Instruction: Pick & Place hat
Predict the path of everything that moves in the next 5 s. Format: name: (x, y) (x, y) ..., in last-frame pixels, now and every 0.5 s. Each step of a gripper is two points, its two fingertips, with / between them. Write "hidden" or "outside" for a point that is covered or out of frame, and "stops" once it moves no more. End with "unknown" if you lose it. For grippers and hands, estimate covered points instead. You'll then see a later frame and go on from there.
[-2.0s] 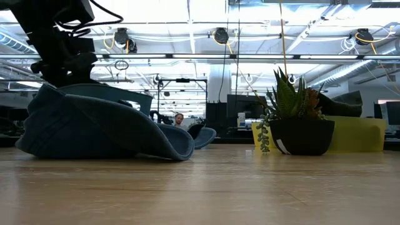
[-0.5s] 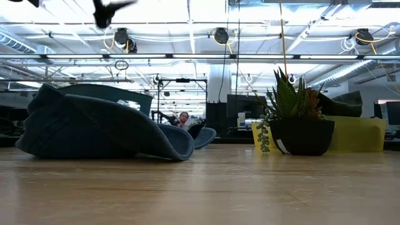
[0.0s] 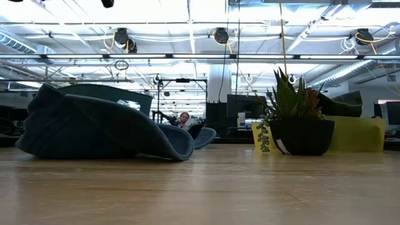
robot's right gripper: outside outside (220, 10)/(237, 27) (199, 44)/(217, 63) (198, 73)/(219, 87) stops

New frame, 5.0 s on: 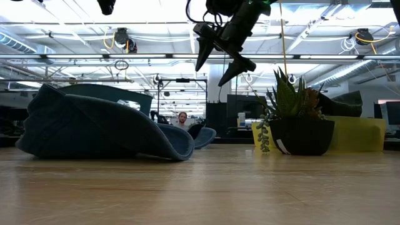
navy blue baseball cap: (179, 133) (179, 133) (179, 133) (179, 133) (179, 133) (179, 133) (180, 134) (181, 132) (184, 125) (187, 117) (190, 108)
robot's right gripper: (198, 74)/(219, 88) (204, 79)/(226, 91) (207, 101)/(229, 115) (203, 117)/(224, 133) (200, 128)/(222, 143) (197, 134)/(220, 150) (204, 140)/(216, 148) (209, 143)/(211, 144) (210, 143)/(210, 143) (222, 126)/(222, 126) (226, 104)/(226, 104)

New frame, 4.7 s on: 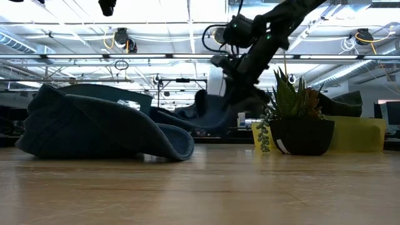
navy blue baseball cap: (188, 114) (192, 103) (200, 86) (204, 58) (191, 24) (184, 10) (185, 6) (184, 5) (185, 3) (185, 7) (187, 4)
robot's left gripper: outside outside outside (140, 3)/outside (140, 6)/outside (140, 7)/outside (140, 6)/outside (144, 19)/outside (145, 16)/outside (147, 4)/outside (146, 2)/outside
robot's right gripper: (222, 112)/(222, 112) (227, 98)/(227, 98) (239, 93)/(239, 93) (246, 62)/(246, 62) (230, 30)/(230, 30) (223, 24)/(223, 24) (222, 23)/(222, 23) (221, 19)/(221, 19) (220, 16)/(220, 16) (223, 19)/(223, 19) (226, 16)/(226, 16)

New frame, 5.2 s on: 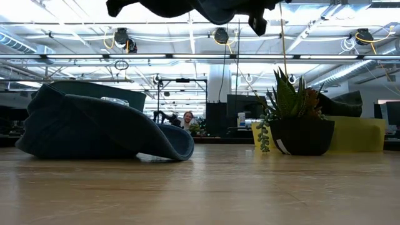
navy blue baseball cap: (188, 3) (194, 1) (199, 0) (200, 0) (196, 2) (177, 9) (155, 18) (130, 28) (109, 39) (107, 52) (99, 60)
robot's left gripper: outside outside outside outside outside outside outside outside (113, 12)/(113, 12) (112, 28)/(112, 28) (105, 47)/(105, 47)
robot's right gripper: (224, 12)/(224, 12) (221, 4)/(221, 4) (222, 0)/(222, 0) outside (224, 0)/(224, 0) (227, 6)/(227, 6) outside/(232, 10) outside outside outside outside

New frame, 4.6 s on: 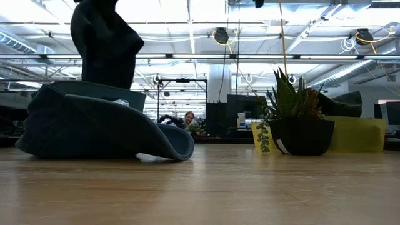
navy blue baseball cap: (107, 55) (97, 62) (86, 68) (79, 77) (80, 90) (82, 104) stops
robot's left gripper: (114, 31)/(114, 31) (99, 52)/(99, 52) (87, 40)/(87, 40) (77, 62)/(77, 62) (92, 84)/(92, 84) (102, 111)/(102, 111) (99, 117)/(100, 118) (96, 119)/(97, 120) (92, 104)/(99, 103) (108, 57)/(118, 35) outside
robot's right gripper: outside outside outside outside outside outside outside/(231, 5) outside/(231, 5) outside/(230, 2) outside/(231, 5) outside/(241, 5)

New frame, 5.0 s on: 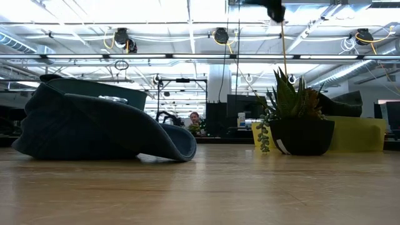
blue denim baseball cap: (101, 125) (101, 125) (101, 125) (101, 125) (101, 125) (101, 125) (101, 125) (100, 127) (99, 129) (118, 94) (152, 34)
robot's right gripper: outside/(241, 5) outside outside/(243, 17) (202, 52)/(219, 74) (191, 81)/(207, 100) (176, 108)/(193, 126) (168, 122)/(184, 141) (162, 127)/(178, 145) (168, 133)/(172, 138) (171, 115)/(171, 115) (206, 41)/(206, 41)

